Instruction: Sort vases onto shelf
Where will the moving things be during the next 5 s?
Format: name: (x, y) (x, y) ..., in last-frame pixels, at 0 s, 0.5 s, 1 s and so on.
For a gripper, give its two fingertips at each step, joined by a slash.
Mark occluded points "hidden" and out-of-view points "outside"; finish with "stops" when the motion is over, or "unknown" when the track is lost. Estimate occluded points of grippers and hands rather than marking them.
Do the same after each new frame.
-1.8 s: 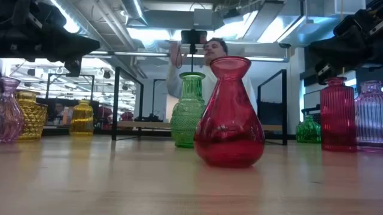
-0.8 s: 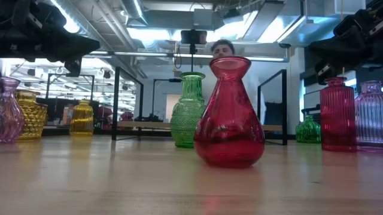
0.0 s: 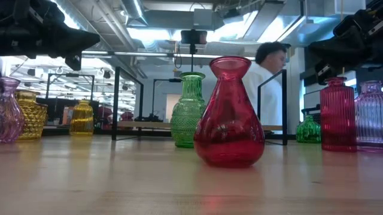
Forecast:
robot's left gripper: (99, 38)/(99, 38) (102, 32)/(102, 32) (103, 23)/(103, 23) (99, 15)/(99, 15) stops
robot's right gripper: (309, 49)/(309, 49) (299, 47)/(299, 47) (285, 40)/(285, 40) (282, 27)/(282, 27) (297, 19)/(297, 19) (330, 39)/(330, 42) (322, 52)/(324, 64) (331, 70)/(333, 75) (333, 82)/(333, 84) (334, 85)/(333, 87) (337, 83)/(336, 86)

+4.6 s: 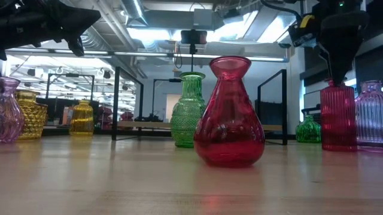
red ribbed cylindrical vase: (339, 115) (338, 115) (336, 115) (335, 115) (335, 115) (318, 103) (284, 73) (262, 59) (251, 71) (249, 89) (248, 101)
robot's right gripper: (334, 84)/(333, 86) (337, 84)/(336, 85) (333, 84)/(332, 85) (327, 83)/(327, 86) (329, 83)/(328, 85) (316, 71)/(315, 74) (286, 41)/(285, 46) (264, 28)/(264, 33) (251, 45)/(253, 47) (245, 69)/(247, 70) (246, 82)/(248, 82)

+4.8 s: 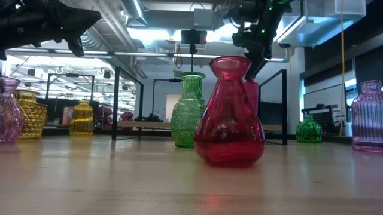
robot's right gripper: (247, 79)/(249, 79) (244, 84)/(247, 84) (243, 84)/(247, 84) (245, 80)/(249, 79) (235, 50)/(238, 53) (228, 14)/(226, 24) outside/(223, 8) (243, 3)/(221, 27) (250, 19)/(225, 44) (254, 42)/(228, 64) (242, 77)/(233, 81)

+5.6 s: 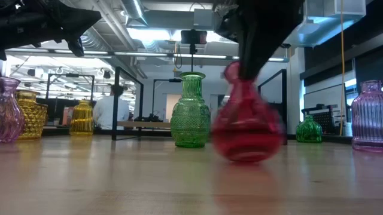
red pear-shaped vase: (246, 114) (250, 81) (250, 60) (251, 75) (252, 91) (253, 106) stops
robot's right gripper: (247, 78)/(247, 78) (251, 54)/(251, 54) (252, 43)/(252, 43) (247, 57)/(247, 57) (252, 79)/(252, 79) (252, 88)/(252, 88) (249, 91)/(249, 91) (249, 92)/(249, 92) (249, 92)/(249, 90) (243, 74)/(243, 73) (259, 47)/(258, 47)

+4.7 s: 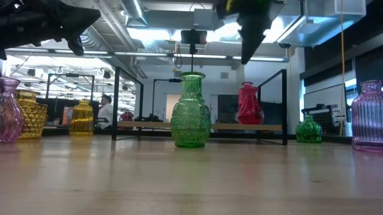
robot's left gripper: (99, 13)/(99, 12) (99, 12)/(99, 12) (99, 13)/(99, 13) (96, 6)/(96, 6) stops
robot's right gripper: (244, 64)/(244, 63) (278, 29)/(276, 31) outside outside outside outside outside outside outside outside outside

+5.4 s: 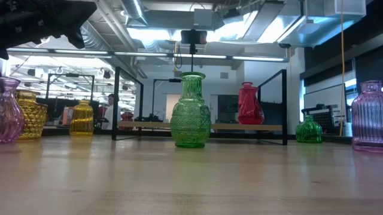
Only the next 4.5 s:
red embossed bottle vase: hidden hidden hidden hidden (351, 108) (274, 84) (257, 85) (253, 89) (256, 94) (259, 99)
robot's right gripper: outside outside outside outside (348, 61)/(348, 61) (283, 47)/(283, 47) (260, 53)/(260, 53) (261, 66)/(261, 66) (262, 71)/(262, 71) (261, 76)/(261, 76)

